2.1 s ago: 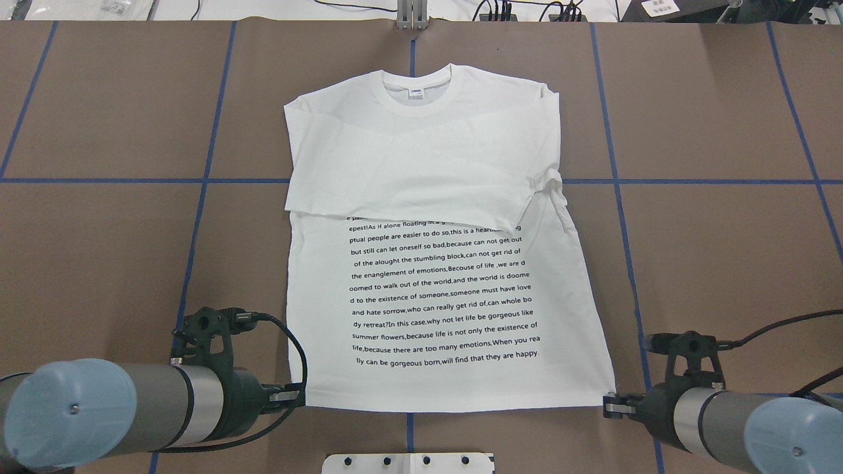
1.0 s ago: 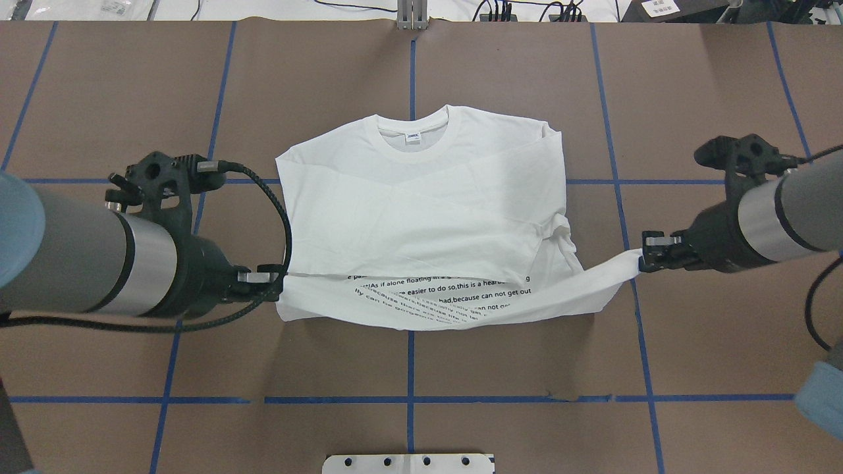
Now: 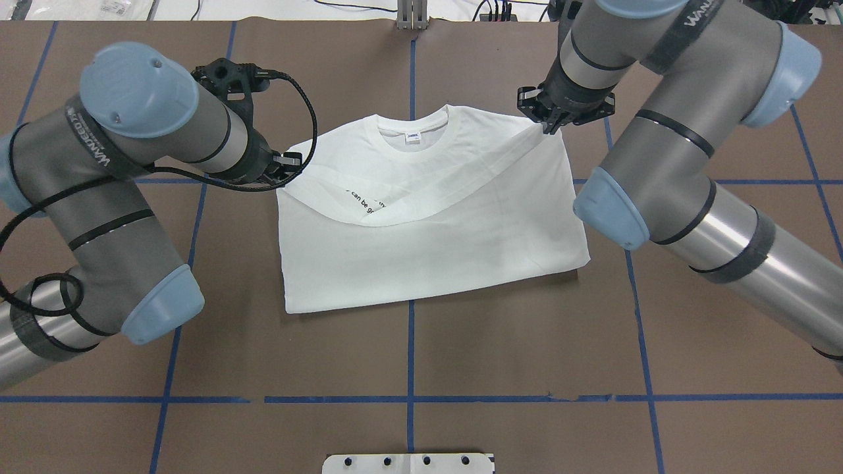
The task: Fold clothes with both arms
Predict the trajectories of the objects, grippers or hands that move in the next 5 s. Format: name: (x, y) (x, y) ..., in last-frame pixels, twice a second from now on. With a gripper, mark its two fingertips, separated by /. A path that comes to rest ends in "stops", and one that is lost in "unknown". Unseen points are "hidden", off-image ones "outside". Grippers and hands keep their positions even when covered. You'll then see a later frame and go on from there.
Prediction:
white printed T-shirt: (429, 208) (427, 202) (424, 197) (422, 192) (424, 192) (424, 192) (424, 192) (424, 192) (424, 192) (415, 191) (376, 185)
robot's left gripper: (279, 180)/(281, 180) (280, 148)/(281, 148) (270, 132)/(271, 132) (269, 130)/(272, 130) (251, 147)/(288, 150) (257, 236)/(302, 237) (268, 262)/(308, 261) (282, 268)/(305, 268) (289, 269)/(301, 269) (291, 271)/(291, 271) (224, 240)/(224, 240)
robot's right gripper: (546, 128)/(548, 128) (537, 107)/(538, 107) (550, 100)/(551, 100) (552, 100)/(556, 100) (536, 101)/(572, 98) (530, 106)/(577, 102) (526, 109)/(573, 105) (524, 110)/(571, 106) stops

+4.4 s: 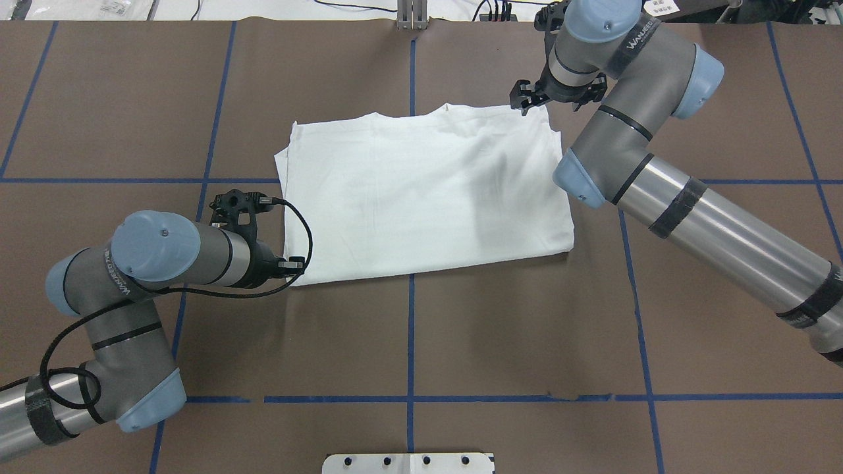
white printed T-shirt: (424, 192) (386, 186) (347, 180) (322, 170) (317, 164) (316, 163) (316, 163) (316, 163) (316, 163) (322, 170) (329, 178)
robot's left gripper: (295, 271)/(295, 271) (244, 257)/(244, 257) (183, 168)/(183, 168) (188, 90)/(189, 90) (185, 60)/(205, 64) (167, 66)/(211, 75) stops
robot's right gripper: (524, 111)/(571, 106) (521, 112)/(568, 108) (508, 117)/(555, 114) (494, 119)/(542, 117) (471, 121)/(519, 121) (407, 115)/(452, 118) (381, 125)/(424, 128) (383, 138)/(420, 139) (386, 139)/(417, 141) (398, 143)/(401, 143) (394, 147)/(397, 147)

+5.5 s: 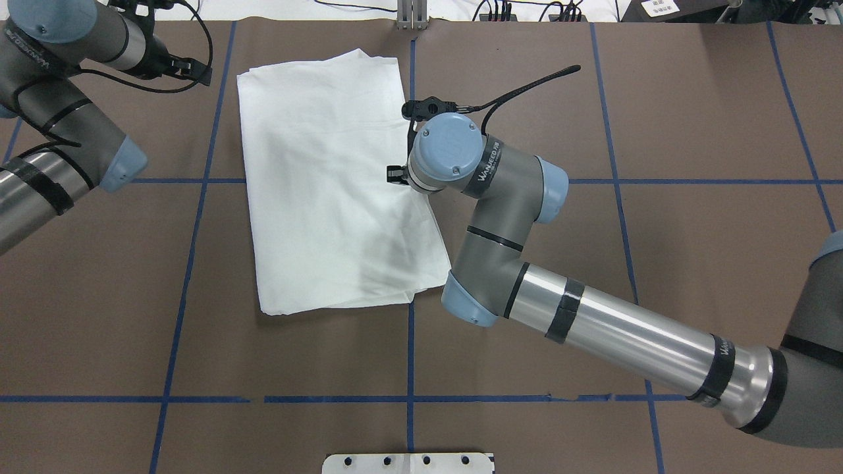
white printed T-shirt: (336, 186) (385, 212) (407, 224) stops
robot's left gripper: (164, 71)/(208, 80) (165, 71)/(209, 81) (170, 70)/(214, 80) (197, 110)/(239, 114) (251, 218)/(292, 214) (287, 284)/(328, 275) (298, 307)/(334, 298) (303, 323)/(338, 316) (310, 328)/(336, 323) (326, 325)/(327, 325) (326, 325)/(327, 325)
robot's right gripper: (419, 182)/(421, 182) (468, 224)/(471, 224) (484, 239)/(492, 238) (480, 220)/(520, 220) (503, 229)/(552, 231) (503, 241)/(553, 245) (502, 244)/(552, 248) (501, 246)/(551, 249) (501, 247)/(551, 251) (492, 259)/(541, 272) (482, 288)/(525, 320)

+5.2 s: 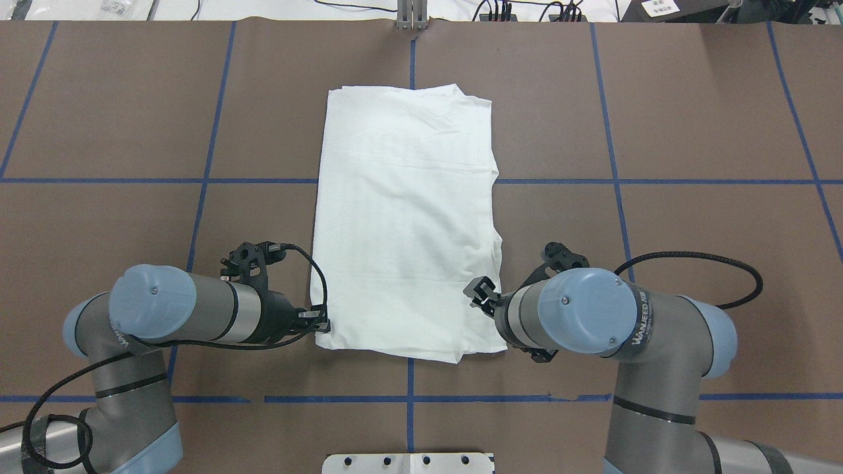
white printed T-shirt: (408, 224) (408, 224) (408, 224) (408, 224) (408, 224) (408, 224) (407, 237) (403, 262) (401, 276) (401, 251) (400, 231)
robot's left gripper: (327, 325)/(328, 325) (330, 324)/(331, 324) (330, 324)/(331, 324) (330, 324)/(331, 324) (330, 324)/(331, 324) (329, 324)/(330, 324) (329, 324)/(330, 324) (316, 343)/(317, 343) (315, 359)/(315, 359) (320, 273)/(321, 272) (319, 201)/(319, 200)
robot's right gripper: (476, 301)/(516, 338) (456, 324)/(483, 361) (448, 328)/(472, 364) (450, 331)/(472, 366) (445, 329)/(466, 362) (446, 336)/(458, 355) (451, 345)/(452, 346) (458, 364)/(460, 366) (469, 369)/(471, 371) (476, 288)/(477, 289) (455, 213)/(456, 214)

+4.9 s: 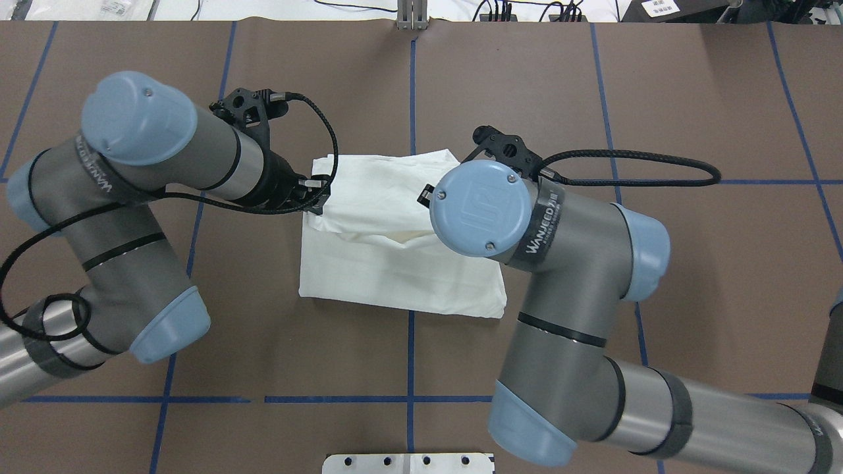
white printed T-shirt: (402, 233) (393, 219) (387, 211) stops
robot's left gripper: (318, 208)/(319, 208) (319, 167)/(319, 167) (314, 158)/(320, 158) (286, 150)/(323, 152) (280, 162)/(324, 167) (283, 147)/(327, 151) (253, 96)/(298, 98) (223, 80)/(268, 86) stops
robot's right gripper: (459, 220)/(460, 222) (441, 184)/(443, 185) (434, 172)/(436, 173) (410, 153)/(449, 170) (409, 151)/(454, 170) (410, 152)/(455, 171) (412, 154)/(456, 172) (412, 145)/(449, 164) (419, 140)/(450, 157) (428, 148)/(450, 160) (442, 156)/(442, 157)

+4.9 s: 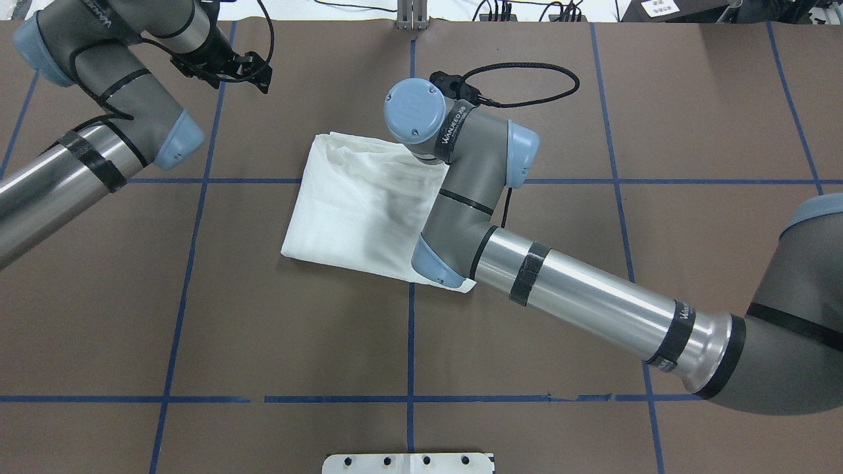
white printed T-shirt: (387, 209) (392, 207) (401, 202) stops
robot's left gripper: (221, 84)/(266, 89) (221, 85)/(265, 91) (222, 84)/(267, 89) (214, 88)/(259, 94) (172, 82)/(218, 93) (51, 62)/(98, 83) outside outside outside outside outside
robot's right gripper: (441, 156)/(441, 156) (457, 153)/(457, 153) (467, 142)/(473, 143) (458, 127)/(494, 132) (494, 109)/(542, 112) (592, 97)/(646, 92) (722, 118)/(774, 104) (819, 164)/outside outside outside outside

